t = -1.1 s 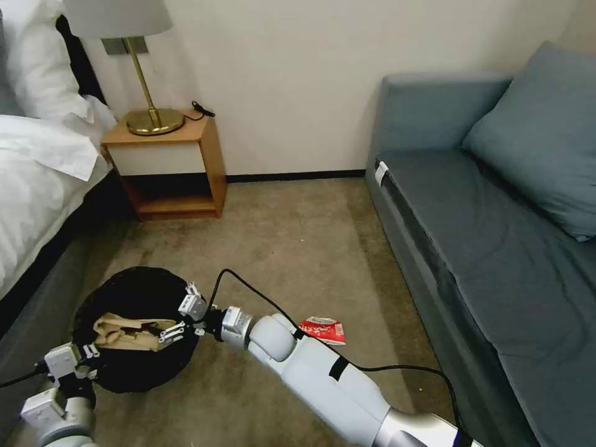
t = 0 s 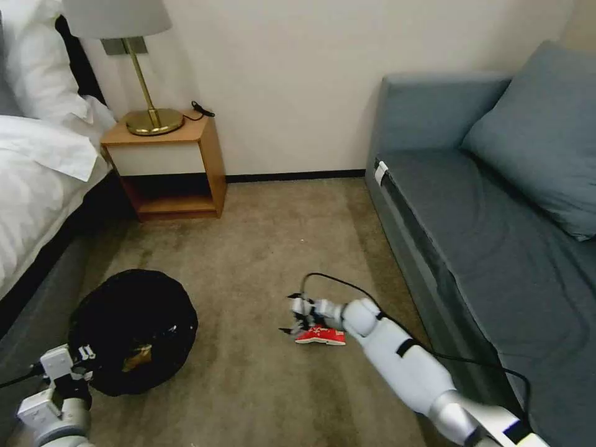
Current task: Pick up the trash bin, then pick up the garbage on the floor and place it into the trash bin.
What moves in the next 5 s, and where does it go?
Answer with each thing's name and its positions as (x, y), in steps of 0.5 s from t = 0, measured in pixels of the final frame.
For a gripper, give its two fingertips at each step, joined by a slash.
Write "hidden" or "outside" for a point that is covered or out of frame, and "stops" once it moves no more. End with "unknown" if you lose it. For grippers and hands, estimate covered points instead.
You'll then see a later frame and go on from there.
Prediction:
trash bin with black liner: (133, 332) (136, 333) (135, 336) (135, 337) (136, 337) (138, 334) (140, 331) (142, 329) stops
crumpled brown paper bag: (138, 357) (141, 358) (140, 361) (140, 362) (141, 362) (143, 358) (145, 356) (147, 354) (150, 355) (154, 356) (170, 348)
red and white paper wrapper: (320, 332) (320, 332) (320, 332) (318, 332) (307, 325) (241, 298) (159, 295) (135, 306) (147, 329) (143, 344) (153, 345)
robot's left gripper: (82, 334)/(84, 333) (86, 335)/(88, 334) (83, 338)/(85, 337) (85, 339)/(87, 338) (84, 339)/(86, 339) (87, 336)/(89, 335) (89, 333)/(91, 332) (91, 328)/(92, 327) (94, 329)/(96, 328) (93, 336)/(95, 335) (101, 349)/(102, 348)
robot's right gripper: (285, 297)/(276, 328) (317, 307)/(308, 337) (313, 324)/(308, 341) (310, 329)/(309, 331) (303, 318)/(303, 318) (246, 290)/(246, 291) (169, 278)/(169, 278) (135, 297)/(135, 297) (149, 299)/(144, 306) (170, 273)/(149, 299) (248, 230)/(222, 247)

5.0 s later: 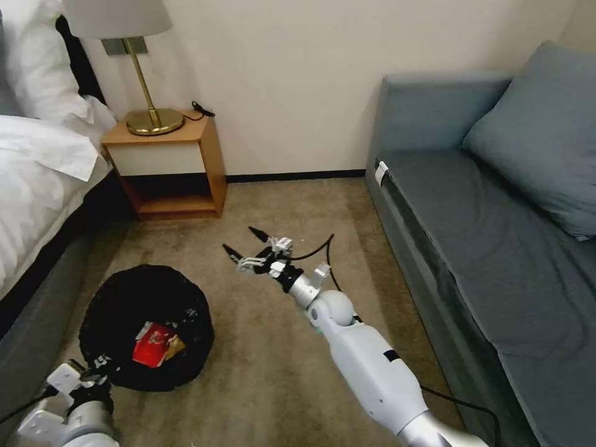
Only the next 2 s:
red and white paper wrapper: (153, 345) (155, 352) (147, 351) (142, 350) (141, 351)
robot's left gripper: (101, 349)/(102, 348) (105, 360)/(106, 358) (101, 373)/(108, 362) (52, 368)/(85, 335) (27, 310)/(86, 288)
robot's right gripper: (248, 230)/(222, 247) (267, 235)/(243, 250) (260, 236)/(236, 253) (267, 239)/(241, 256) (290, 235)/(262, 245)

